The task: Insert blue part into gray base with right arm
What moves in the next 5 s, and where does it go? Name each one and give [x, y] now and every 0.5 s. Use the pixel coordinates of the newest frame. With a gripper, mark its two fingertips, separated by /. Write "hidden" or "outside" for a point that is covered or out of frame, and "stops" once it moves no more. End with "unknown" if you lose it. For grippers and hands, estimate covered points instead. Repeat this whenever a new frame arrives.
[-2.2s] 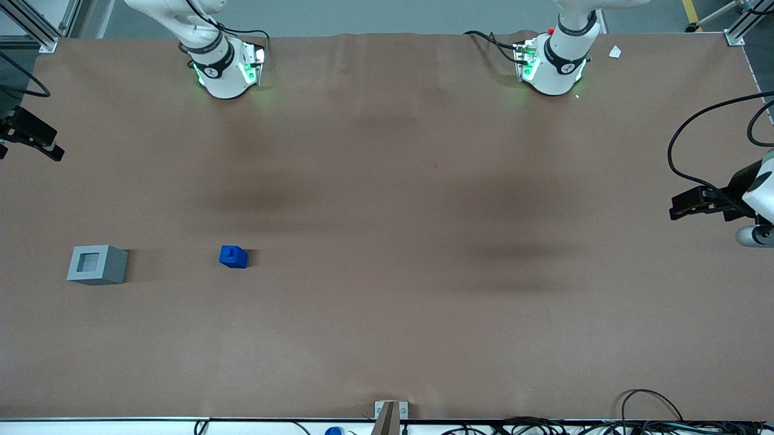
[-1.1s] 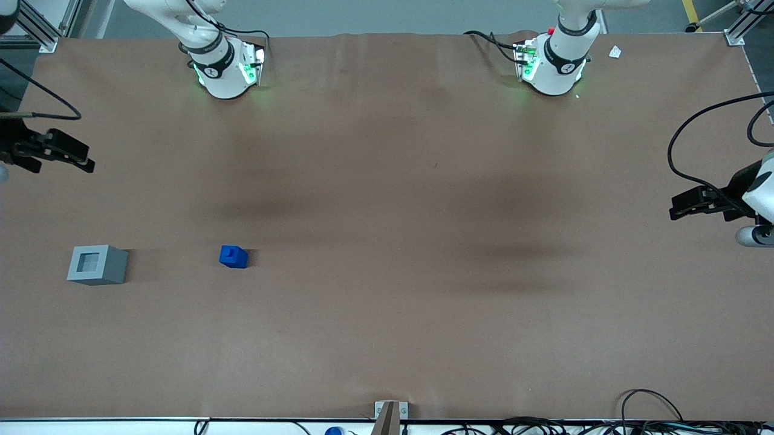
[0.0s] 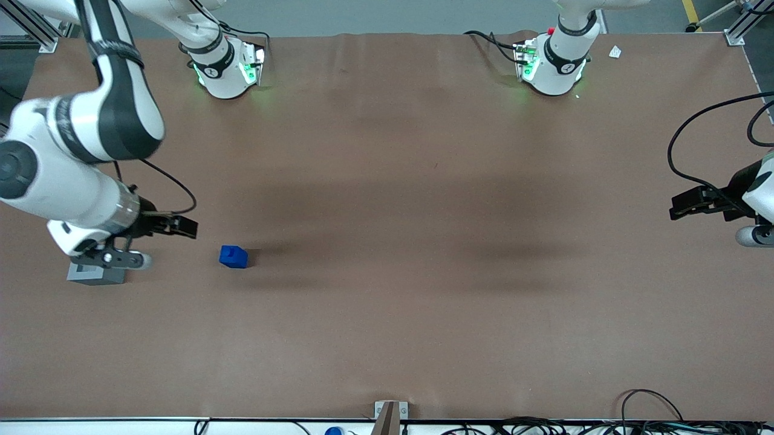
blue part: [233, 256] [233, 256] [233, 256] [232, 256] [204, 259] [176, 262] [148, 262] [121, 260] [93, 258] [79, 258] [79, 259]
gripper: [154, 232]/[193, 234] [193, 253]/[227, 255] [207, 254]/[240, 255] [217, 257]/[243, 258] [222, 257]/[239, 258] [188, 260]/[205, 262] [112, 262]/[130, 264] [73, 255]/[92, 255] [62, 258]/[81, 256] stops

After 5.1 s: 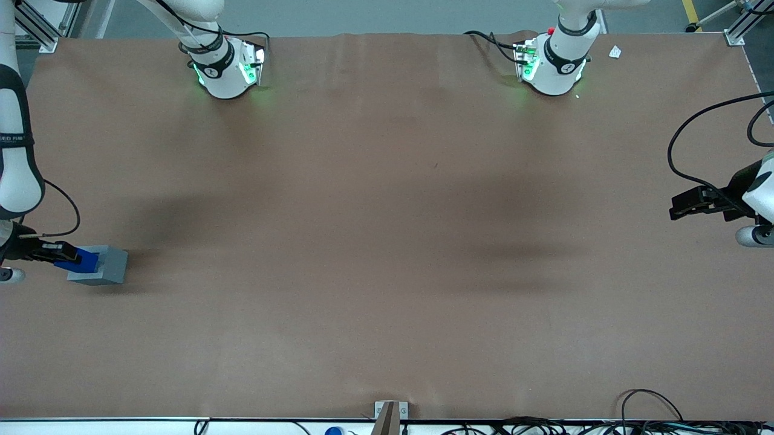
gripper: [61, 261]/[79, 261] [63, 261]/[81, 261] [62, 262]/[80, 262] [61, 262]/[79, 262] [61, 262]/[79, 262] [64, 260]/[82, 259] [64, 260]/[82, 259] [53, 261]/[84, 260] [48, 261]/[87, 257] [54, 224]/[97, 224] [37, 174]/[83, 174]

